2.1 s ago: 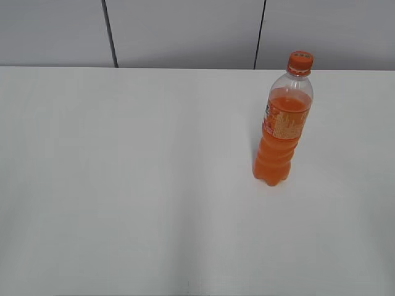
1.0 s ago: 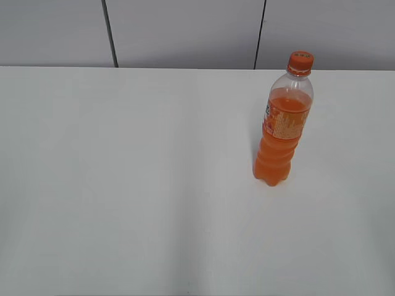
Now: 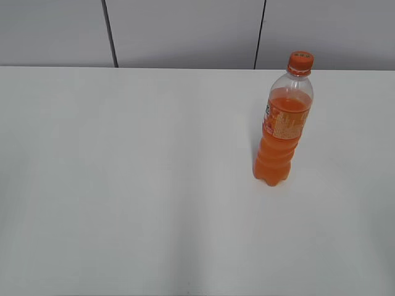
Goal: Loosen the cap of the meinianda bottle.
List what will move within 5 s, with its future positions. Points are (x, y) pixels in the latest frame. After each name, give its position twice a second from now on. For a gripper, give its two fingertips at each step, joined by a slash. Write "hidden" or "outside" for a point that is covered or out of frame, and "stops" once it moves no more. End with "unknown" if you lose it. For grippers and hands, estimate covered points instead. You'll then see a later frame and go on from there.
robot's left gripper: outside outside outside outside (53, 62)/(78, 73) (108, 75)/(123, 91) (159, 95)/(168, 113) (202, 107)/(208, 129) (234, 127)/(240, 155) (252, 133)/(262, 159) (267, 134)/(279, 159)

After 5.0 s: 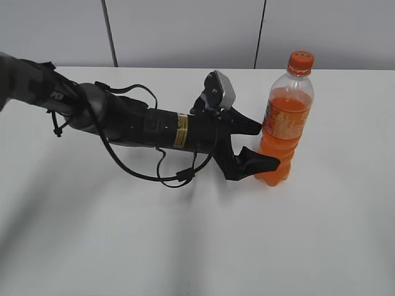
robot's left gripper: (267, 134)/(279, 159) (280, 136)/(293, 161) (284, 137)/(293, 156) stops
robot's right gripper: outside outside outside outside outside outside outside (356, 35)/(387, 34) (298, 43)/(328, 41) (286, 57)/(316, 54) (282, 65)/(311, 63)

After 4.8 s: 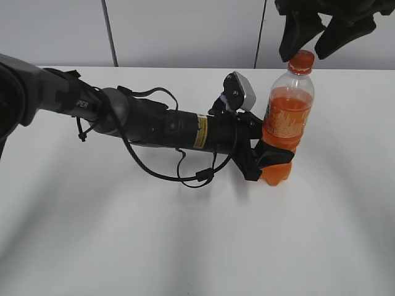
orange soda bottle: (285, 121) (285, 121) (285, 121) (285, 121) (286, 121) (292, 117) stops
orange bottle cap: (301, 60) (301, 60) (301, 60) (301, 60) (301, 60) (306, 55) stops
robot's right gripper: (285, 59)/(314, 56) (284, 65)/(309, 63) (288, 66)/(304, 62) (293, 71)/(296, 58) (298, 72)/(293, 57) (305, 63)/(298, 47) (307, 61)/(296, 45) (305, 61)/(290, 46) (307, 60)/(290, 46) (309, 60)/(291, 46) (310, 59)/(292, 47)

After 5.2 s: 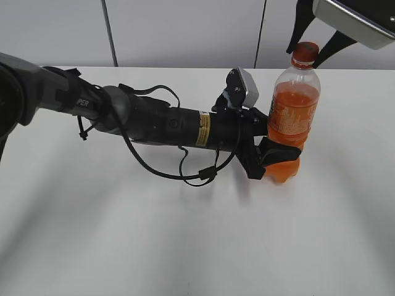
orange soda bottle: (291, 117) (288, 125) (288, 125) (288, 125) (287, 123) (283, 116) stops
orange bottle cap: (305, 52) (307, 35) (338, 30) (368, 53) (391, 80) (375, 128) (362, 153) (351, 153) stops
robot's left gripper: (291, 136)/(299, 152) (288, 143)/(295, 160) (288, 143)/(295, 160) (288, 142)/(295, 159) (286, 137)/(295, 153) (282, 132)/(291, 148) (281, 132)/(291, 147) (276, 130)/(289, 150) (253, 129)/(263, 151) (221, 124)/(224, 144) (186, 38)/(201, 53)
robot's right gripper: (311, 58)/(291, 48) (312, 42)/(292, 35) (345, 39)/(326, 29) (350, 47)/(357, 34) (384, 87)/outside (362, 132)/(376, 130) (351, 156)/(364, 154) (338, 155)/(368, 150) (336, 136)/(366, 131) (349, 109)/(381, 104) (379, 74)/outside

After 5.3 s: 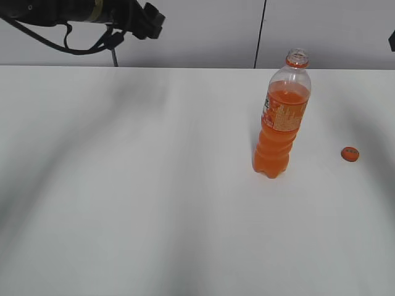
robot's left gripper: (138, 1)/(161, 17) (66, 1)/(91, 19) (40, 55)/(65, 72) (39, 81)/(66, 90) outside outside outside outside stops
robot's right gripper: (394, 48)/outside outside outside outside outside outside outside outside outside outside outside

